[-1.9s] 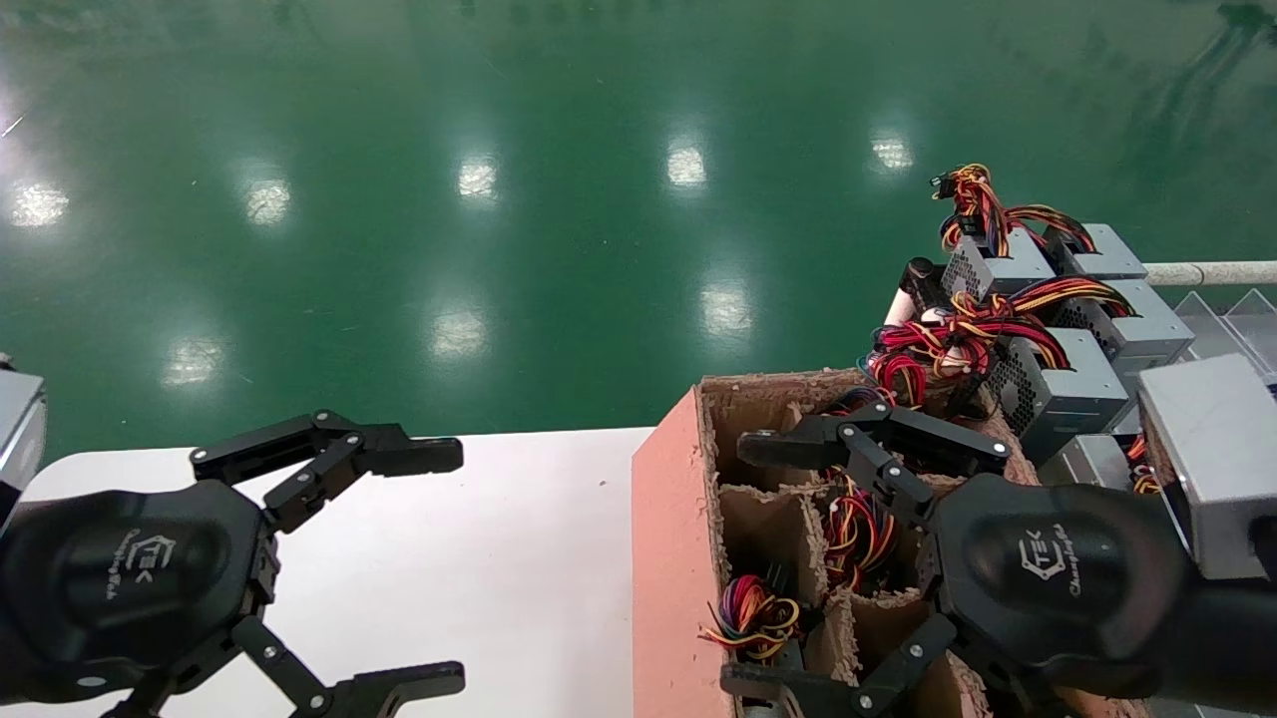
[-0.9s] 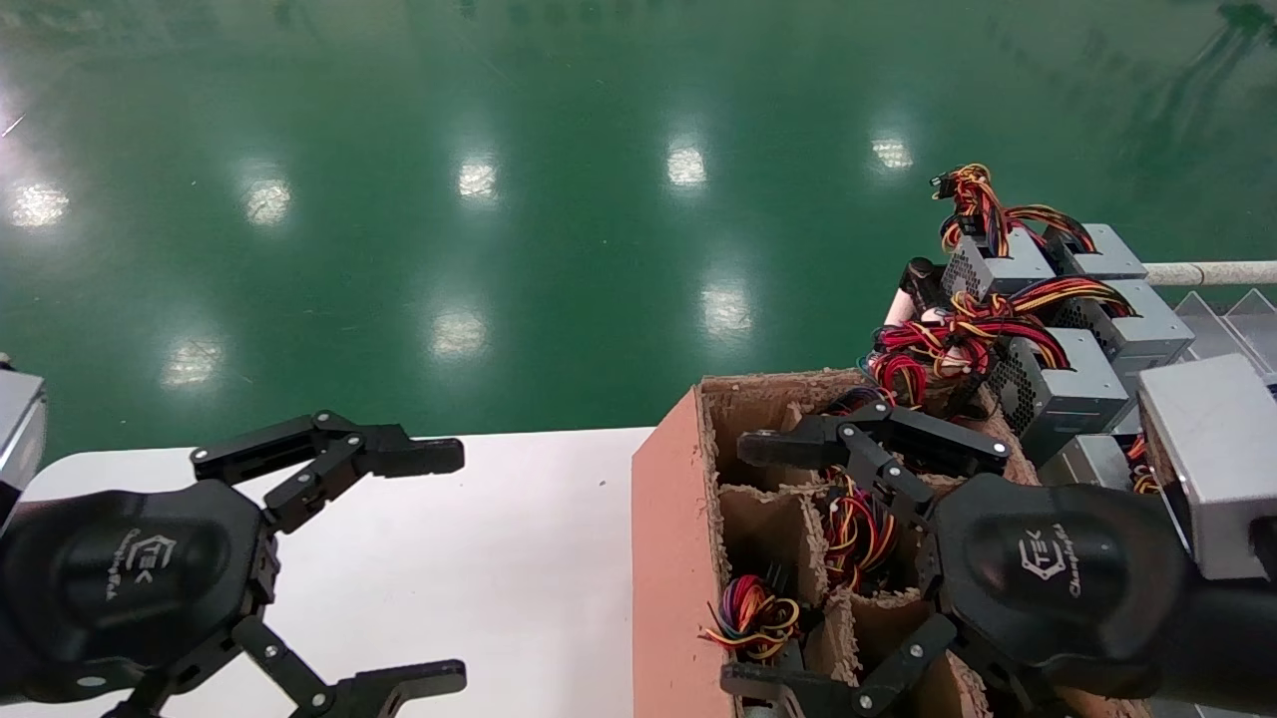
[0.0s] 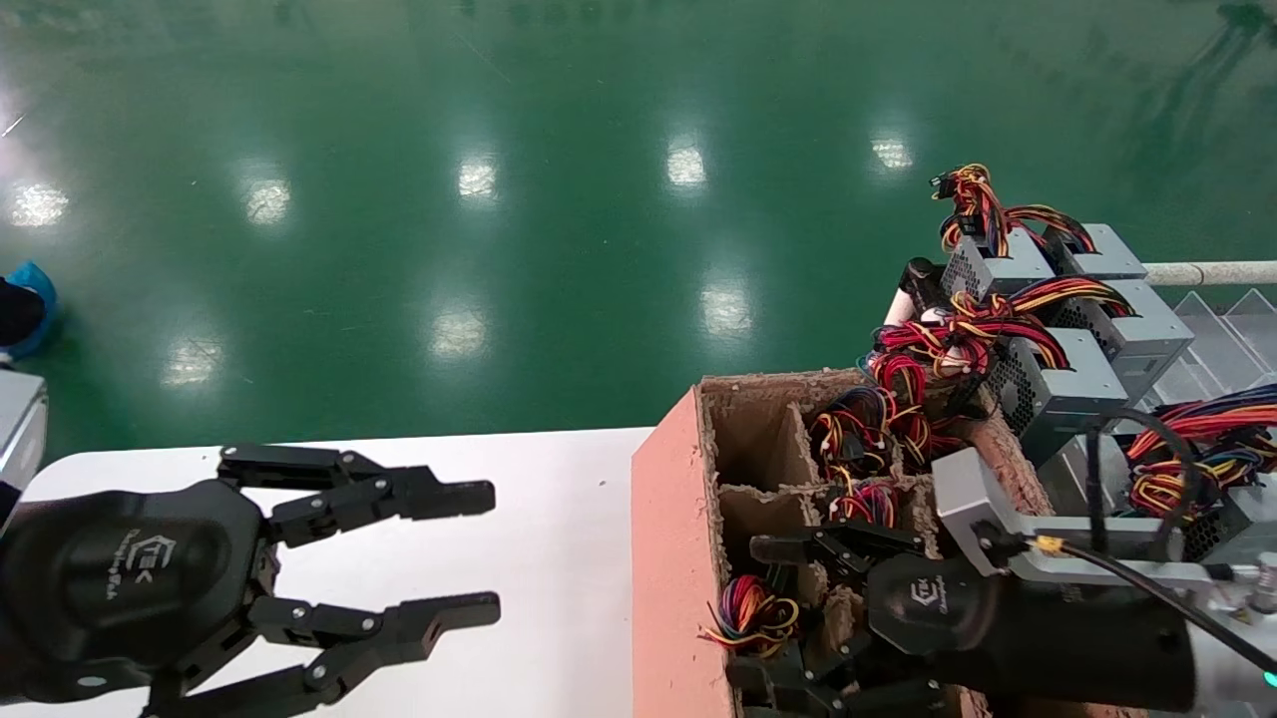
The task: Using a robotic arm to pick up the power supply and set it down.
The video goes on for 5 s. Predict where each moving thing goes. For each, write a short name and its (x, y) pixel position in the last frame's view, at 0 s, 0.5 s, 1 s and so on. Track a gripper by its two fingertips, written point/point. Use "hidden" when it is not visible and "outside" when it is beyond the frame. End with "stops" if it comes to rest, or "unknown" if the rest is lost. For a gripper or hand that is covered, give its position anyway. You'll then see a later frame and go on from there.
gray power supply with colored cables: (774, 666) (774, 666) (774, 666) (774, 666) (787, 609) (814, 491) (965, 224) (1168, 214) (1241, 272) (1230, 278) (1219, 283)
robot's left gripper: (485, 623)/(486, 501) (497, 577)/(497, 539) (498, 563)/(498, 552) stops
robot's right gripper: (739, 686)/(751, 581) (729, 673)/(741, 591) (741, 668)/(748, 621) (757, 656)/(759, 642) (777, 597)/(778, 590) (838, 381)/(838, 373) outside outside outside outside (1248, 154)/(1250, 148)

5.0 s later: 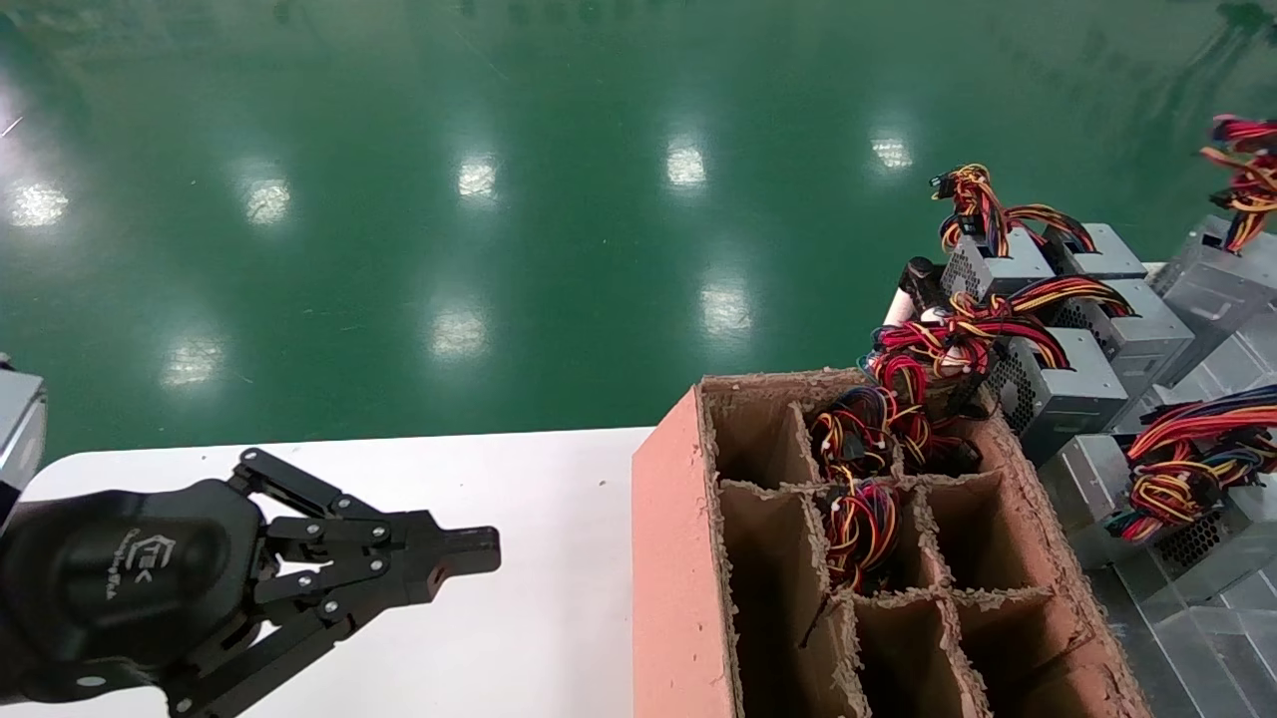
gray power supply with colored cables: (1219, 283) (1196, 272) (1213, 282) (1203, 265) (1169, 277) stops
robot's left gripper: (498, 563)/(498, 552) (498, 563)/(498, 552) (498, 563)/(498, 552) (498, 563)/(498, 552) (498, 563)/(498, 552) (498, 563)/(498, 552) (498, 563)/(498, 552) (498, 563)/(498, 552) (498, 563)/(498, 552) (497, 575)/(497, 541) (487, 618)/(488, 505)
robot's right gripper: (1248, 154)/(1250, 148) (1203, 182)/(1204, 177) (1271, 162)/(1273, 156) (1181, 173)/(1183, 168) (1118, 210)/(1119, 205) (1115, 213)/(1117, 206) (1073, 196)/(1078, 172) (967, 230)/(983, 165) (863, 299)/(890, 209) (792, 387)/(821, 283) (749, 552)/(765, 411)

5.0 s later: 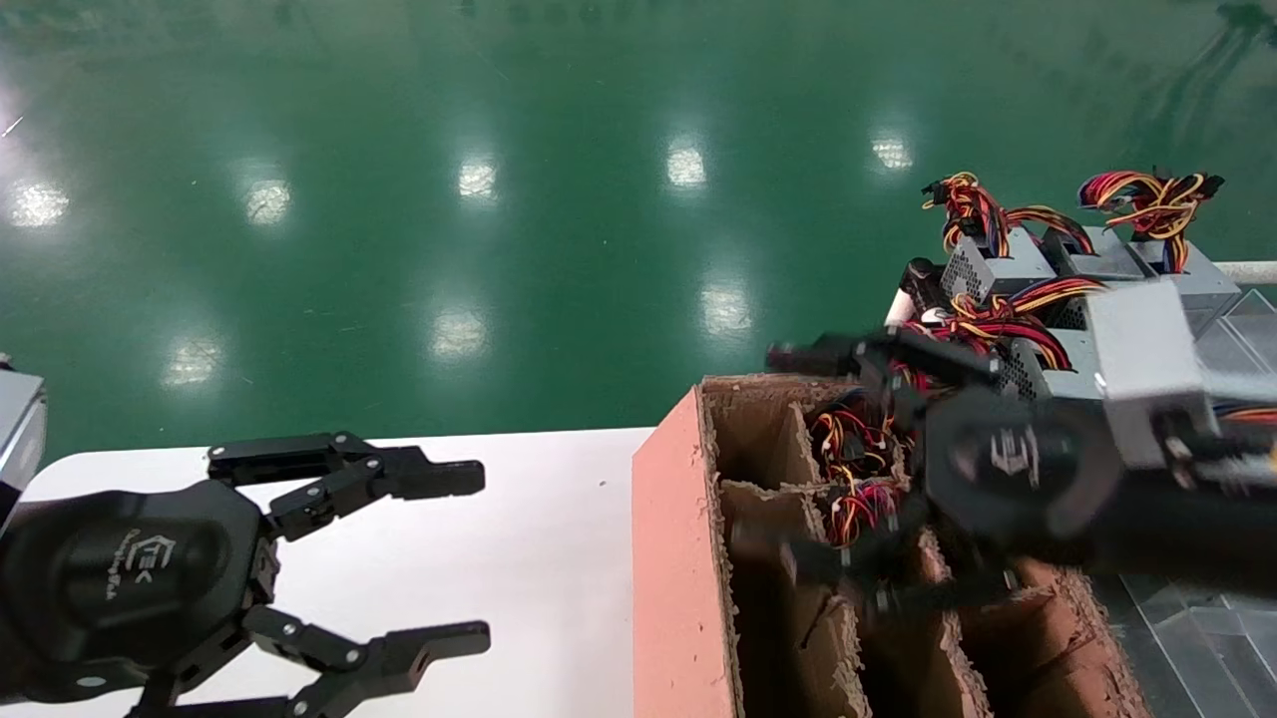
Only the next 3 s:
robot's left gripper: (487, 618)/(488, 505) (464, 664)/(469, 473) (454, 679)/(461, 464) stops
robot's right gripper: (749, 552)/(765, 411) outside/(739, 538) (741, 715)/(742, 521) (741, 703)/(743, 513) stops

